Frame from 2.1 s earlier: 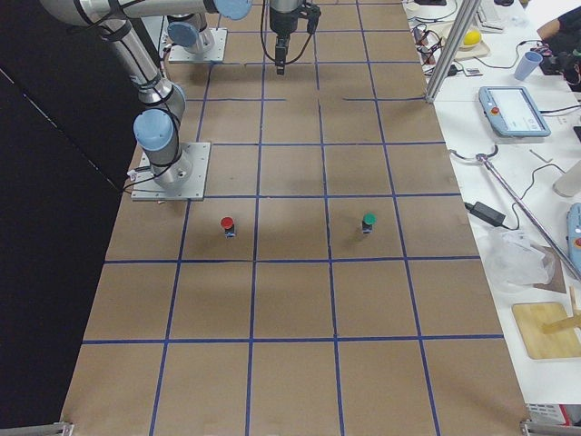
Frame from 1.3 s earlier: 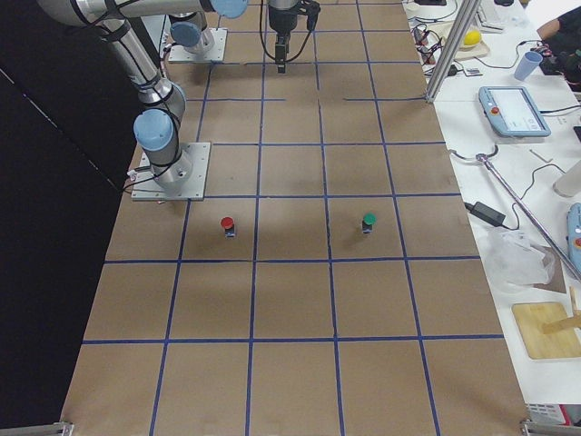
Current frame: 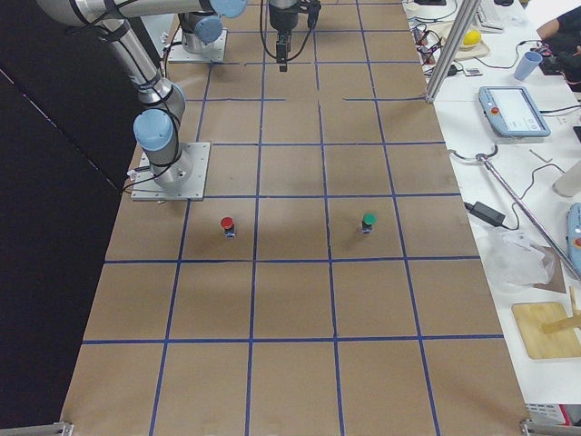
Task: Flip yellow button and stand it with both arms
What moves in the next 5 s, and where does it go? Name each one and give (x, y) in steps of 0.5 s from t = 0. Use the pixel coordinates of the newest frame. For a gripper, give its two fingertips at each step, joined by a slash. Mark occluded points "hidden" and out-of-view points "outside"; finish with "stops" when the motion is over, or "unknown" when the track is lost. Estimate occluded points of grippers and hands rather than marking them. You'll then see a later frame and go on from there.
robot's left gripper: outside outside/(297, 5) (300, 4)/(293, 11) (301, 5)/(293, 14) (301, 7)/(295, 14) (303, 8)/(299, 11) (299, 8)/(297, 10) (291, 16)/(289, 15) (292, 13)/(292, 7) (298, 2)/outside outside
robot's right gripper: (288, 54)/(284, 72) (289, 54)/(285, 72) (289, 54)/(285, 72) (289, 54)/(285, 72) (289, 54)/(285, 72) (288, 54)/(283, 73) (291, 52)/(280, 70) (299, 37)/(282, 57) (308, 24)/(287, 43) (307, 13)/(284, 30) (307, 0)/(283, 17)

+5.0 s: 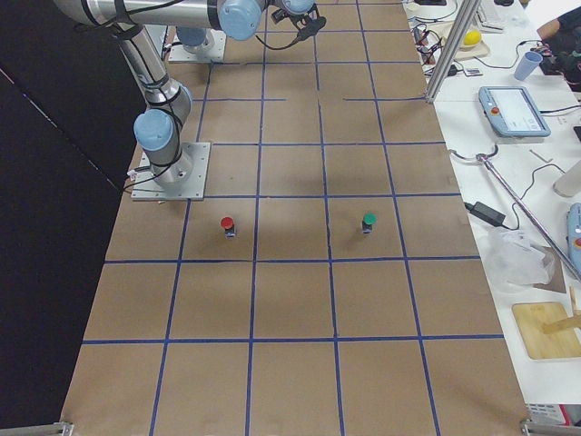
robot's right gripper: outside/(283, 16) outside/(282, 4) outside outside outside outside outside outside (326, 3)/(315, 10) (317, 52)/(308, 60) (306, 98)/(298, 106)

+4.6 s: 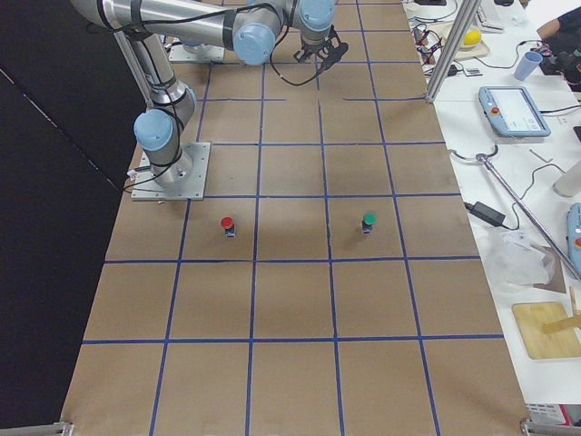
yellow push button: hidden (293, 118) (298, 144) (304, 174) (309, 203) (310, 215) (308, 221) (303, 221) stops
robot's right gripper: (315, 60)/(307, 69) (303, 110)/(295, 118) (299, 161)/(289, 167) (311, 197)/(302, 202) (317, 207)/(307, 212) (319, 217)/(309, 222) (313, 221)/(303, 226) (311, 221)/(301, 226) (310, 223)/(298, 228) (315, 218)/(295, 228) (319, 194)/(301, 207)

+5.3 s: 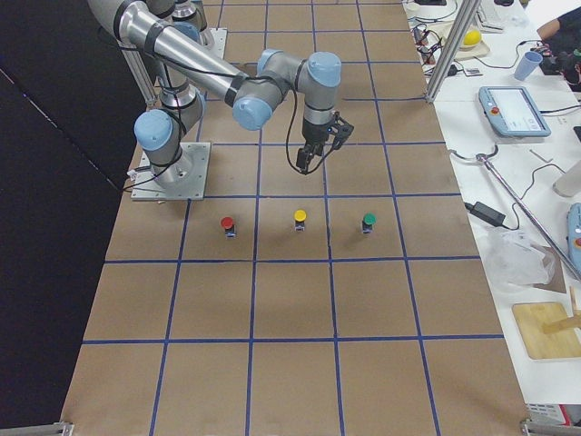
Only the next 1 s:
robot's right gripper: (318, 158)/(303, 175) (318, 95)/(310, 114) (302, 66)/(299, 84)

